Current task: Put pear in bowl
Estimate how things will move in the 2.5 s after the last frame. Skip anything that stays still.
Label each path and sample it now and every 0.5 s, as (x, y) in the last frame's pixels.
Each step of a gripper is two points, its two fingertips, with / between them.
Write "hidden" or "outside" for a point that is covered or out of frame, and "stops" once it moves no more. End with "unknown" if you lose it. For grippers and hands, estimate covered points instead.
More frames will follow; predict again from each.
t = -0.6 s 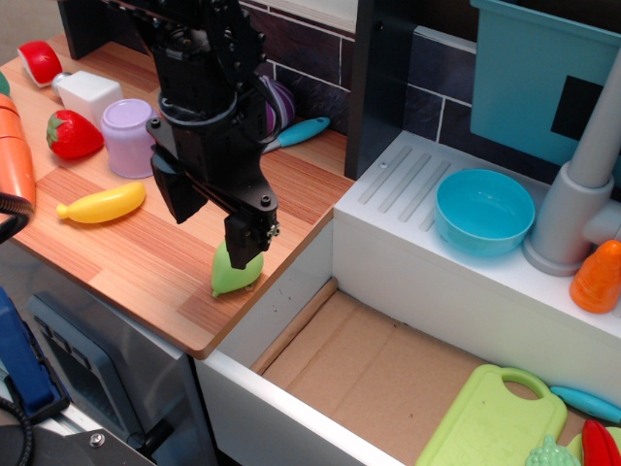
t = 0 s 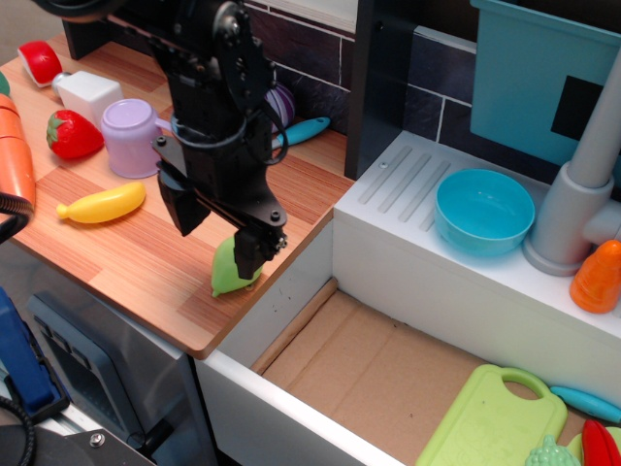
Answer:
green toy pear: (237, 266) (237, 266) (239, 266) (308, 232) (377, 197) (432, 170)
black robot gripper: (185, 235)/(246, 279) (195, 261)/(254, 300) (207, 276)/(249, 306) (277, 239)/(316, 274) (348, 202)/(383, 243) (405, 172)/(437, 217)

